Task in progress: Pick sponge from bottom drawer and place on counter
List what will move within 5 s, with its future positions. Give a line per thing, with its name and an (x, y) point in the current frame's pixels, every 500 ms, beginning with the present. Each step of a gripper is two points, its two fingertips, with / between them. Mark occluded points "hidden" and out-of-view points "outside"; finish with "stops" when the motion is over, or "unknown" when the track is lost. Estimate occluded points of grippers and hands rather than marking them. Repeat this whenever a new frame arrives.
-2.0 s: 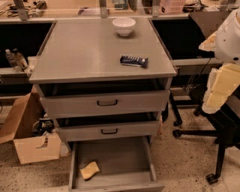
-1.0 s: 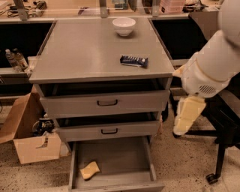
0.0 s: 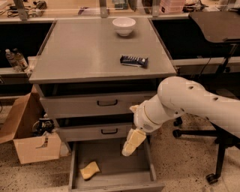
yellow sponge: (90, 171) (90, 171) (90, 171) (90, 171) (90, 171) (90, 171) (90, 171) (90, 171) (90, 171) (89, 169) (90, 166)
gripper with yellow padded fingers: (125, 155)/(130, 108) (122, 158)/(127, 113) (112, 167)/(115, 126) (105, 174)/(108, 138) (102, 177)/(104, 144) (100, 178)/(103, 148) (99, 178)/(102, 150) (96, 178)/(101, 151) (94, 179)/(99, 153) (91, 179)/(96, 155) (91, 172)/(94, 158)

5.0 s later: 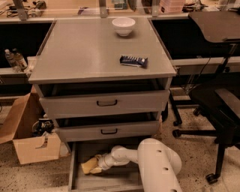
yellow sponge: (90, 166) (91, 167) (90, 166) (97, 167) (95, 167) (90, 163) (84, 161) (82, 159) (67, 150) (54, 141) (51, 136)
gripper with yellow padded fingers: (91, 172)/(94, 158) (92, 173)/(94, 159) (92, 171)/(93, 157) (99, 172)/(100, 158) (97, 173)/(98, 158) (91, 169)/(92, 153) (86, 167)/(87, 151) (83, 165)/(85, 148) (69, 157)/(71, 136) (56, 148)/(57, 125) (54, 143)/(54, 120)

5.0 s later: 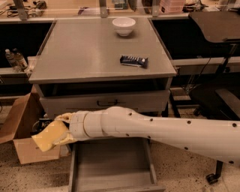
yellow sponge: (51, 136) (39, 105) (39, 82) (45, 64) (51, 46) (65, 30) (67, 30) (81, 38) (93, 44) (94, 44) (95, 43)
gripper with yellow padded fingers: (54, 143)/(54, 120) (43, 111)/(43, 88) (43, 89)/(44, 67) (48, 71)/(51, 51) (54, 53)/(57, 35) (66, 36)/(70, 21) (67, 35)/(72, 21) (79, 42)/(85, 31) (91, 47)/(97, 38) stops

